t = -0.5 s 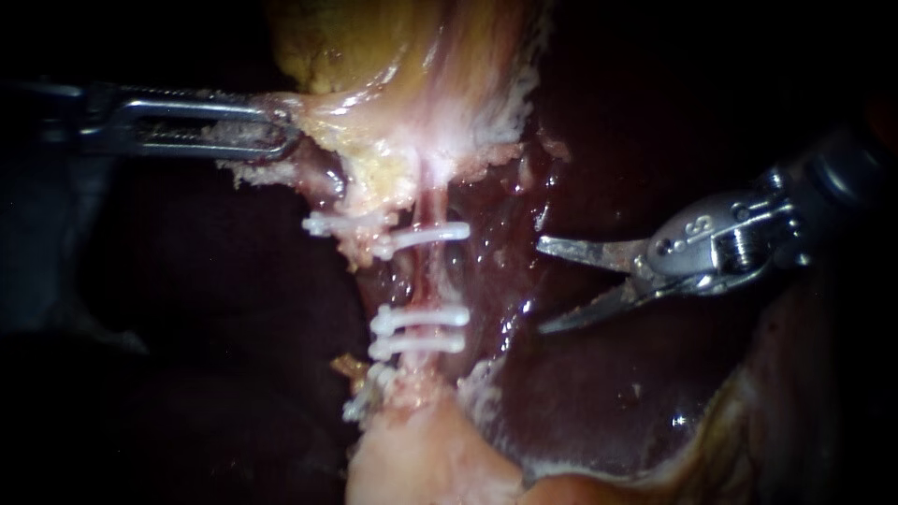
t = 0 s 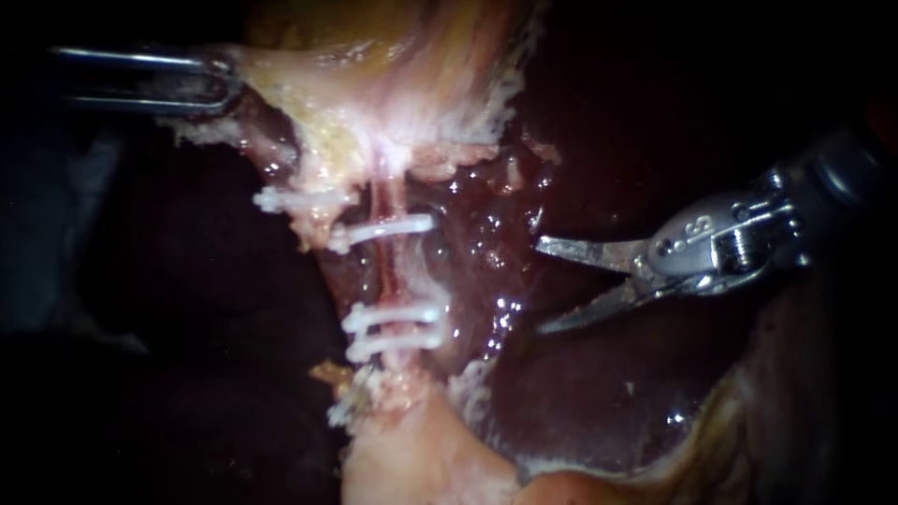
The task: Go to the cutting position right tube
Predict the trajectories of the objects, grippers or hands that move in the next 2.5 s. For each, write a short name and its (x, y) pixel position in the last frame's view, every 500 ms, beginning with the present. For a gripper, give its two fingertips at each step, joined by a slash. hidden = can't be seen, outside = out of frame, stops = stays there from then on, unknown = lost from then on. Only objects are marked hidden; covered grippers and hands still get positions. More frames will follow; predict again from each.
left gripper: (240, 62)/(236, 98) (222, 56)/(217, 92) (211, 53)/(206, 89) stops
right gripper: (537, 244)/(539, 330) (486, 232)/(483, 315) (432, 230)/(421, 309) (376, 243)/(349, 316) (323, 247)/(312, 309) (297, 255)/(302, 328)

